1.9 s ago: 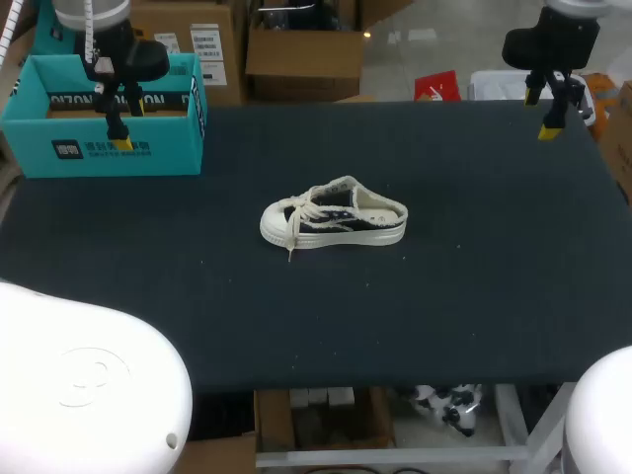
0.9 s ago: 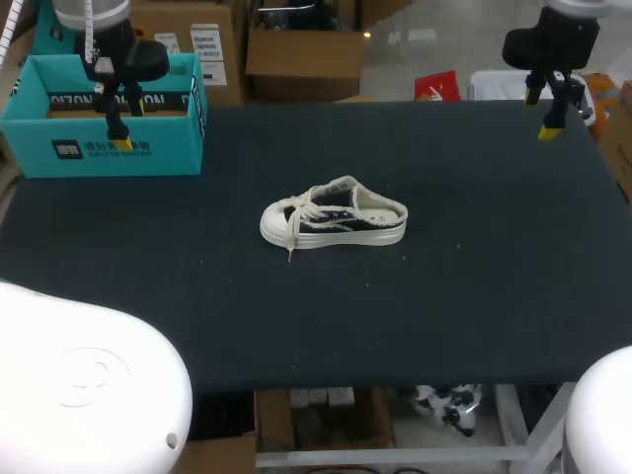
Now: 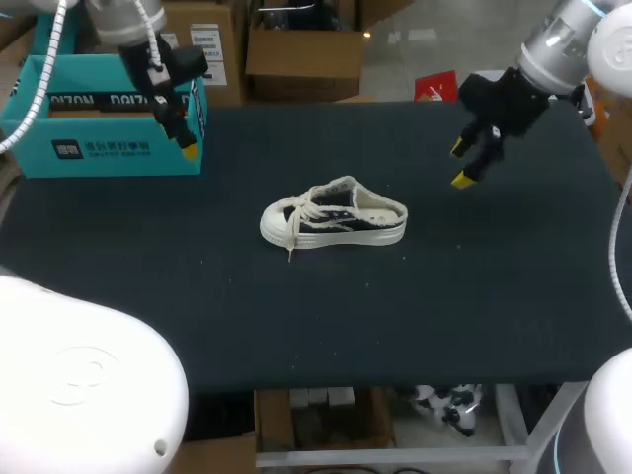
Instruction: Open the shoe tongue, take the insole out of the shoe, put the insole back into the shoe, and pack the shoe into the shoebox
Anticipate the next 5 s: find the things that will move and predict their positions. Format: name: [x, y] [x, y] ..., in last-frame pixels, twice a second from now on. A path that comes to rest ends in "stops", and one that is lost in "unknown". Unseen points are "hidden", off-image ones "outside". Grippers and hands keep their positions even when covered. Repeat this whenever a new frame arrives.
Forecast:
robot's left gripper: [183, 141] [186, 141] [217, 152] [232, 157] [245, 165] [263, 172] [276, 177] [284, 177] [290, 178] [314, 176] [343, 177]
robot's right gripper: [459, 166] [455, 174] [434, 187] [405, 209] [405, 217] [399, 218] [389, 223] [386, 223] stops

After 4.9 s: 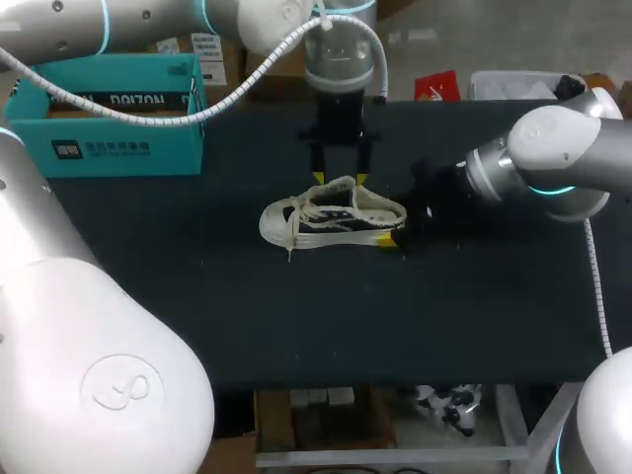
robot's left gripper: [339, 176] [346, 187] [342, 189] [327, 181] [289, 184] [281, 189] [275, 195] [270, 196] [270, 198] [272, 185] [282, 165]

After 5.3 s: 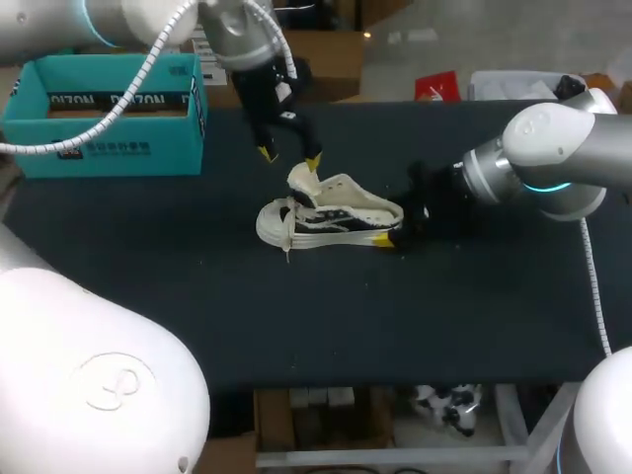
robot's left gripper: [291, 156] [308, 168] [320, 160] [334, 170] [339, 188] [337, 203] [338, 219] [337, 227] [335, 233] stops

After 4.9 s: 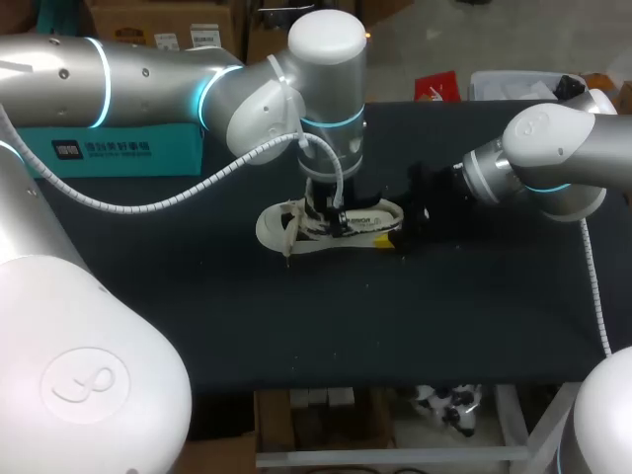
white and blue insole: [334, 224] [334, 224] [334, 224] [334, 223] [334, 222] [334, 220] [334, 220] [335, 215] [340, 208] [346, 196] [355, 180]
robot's left gripper: [334, 233] [333, 230] [333, 229] [335, 226] [332, 218] [334, 210] [335, 213] [341, 209] [341, 204] [344, 187] [351, 170]

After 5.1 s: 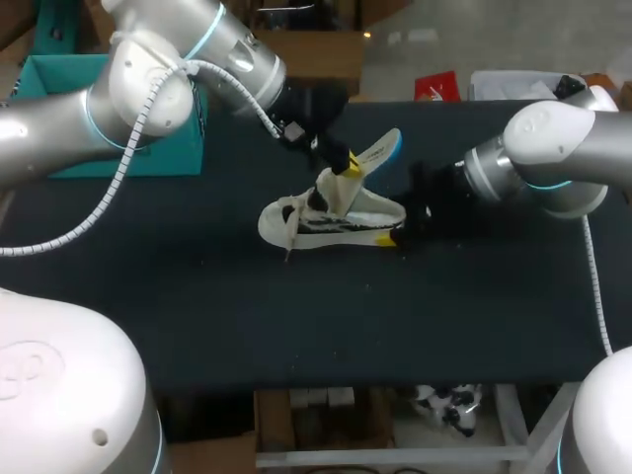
black and white canvas shoe: [332, 215] [339, 212] [341, 212] [341, 212] [341, 212] [341, 212] [341, 212] [341, 212] [342, 212] [351, 212] [365, 210]
white and blue insole: [357, 177] [363, 162] [365, 162] [350, 161] [310, 168] [274, 200] [257, 215] [252, 222] [252, 223] [258, 213] [277, 196]
robot's left gripper: [353, 166] [350, 149] [358, 150] [348, 146] [297, 158] [262, 191] [246, 206] [241, 212] [241, 214] [246, 204] [272, 183]
robot's right gripper: [384, 225] [394, 219] [403, 220] [435, 202] [425, 175] [394, 168] [372, 172] [360, 183] [360, 183] [371, 179] [386, 189]

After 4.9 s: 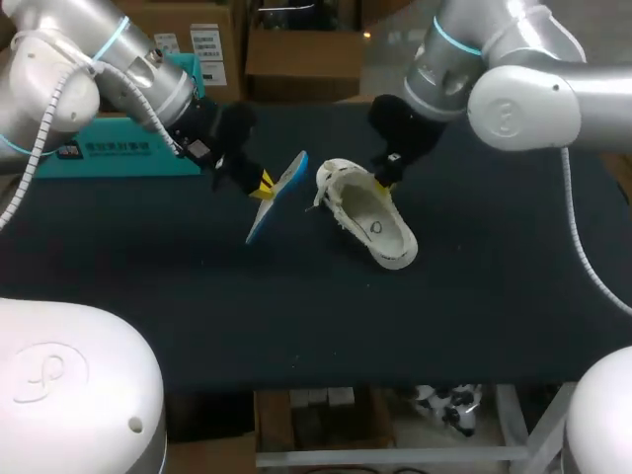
black and white canvas shoe: [365, 211] [365, 207] [365, 203] [362, 201] [347, 210] [337, 215] [348, 219] [355, 223] stops
white and blue insole: [276, 197] [281, 192] [285, 188] [288, 183] [288, 173] [283, 173] [287, 177] [296, 177] [318, 173] [335, 175] [333, 189]
robot's left gripper: [266, 187] [285, 178] [287, 176] [279, 171] [279, 159] [277, 160] [278, 164] [290, 164] [313, 160] [331, 162] [330, 175]
robot's right gripper: [385, 186] [389, 193] [391, 193] [383, 177] [369, 195] [359, 198] [371, 206] [382, 201] [400, 205] [412, 203] [419, 205]

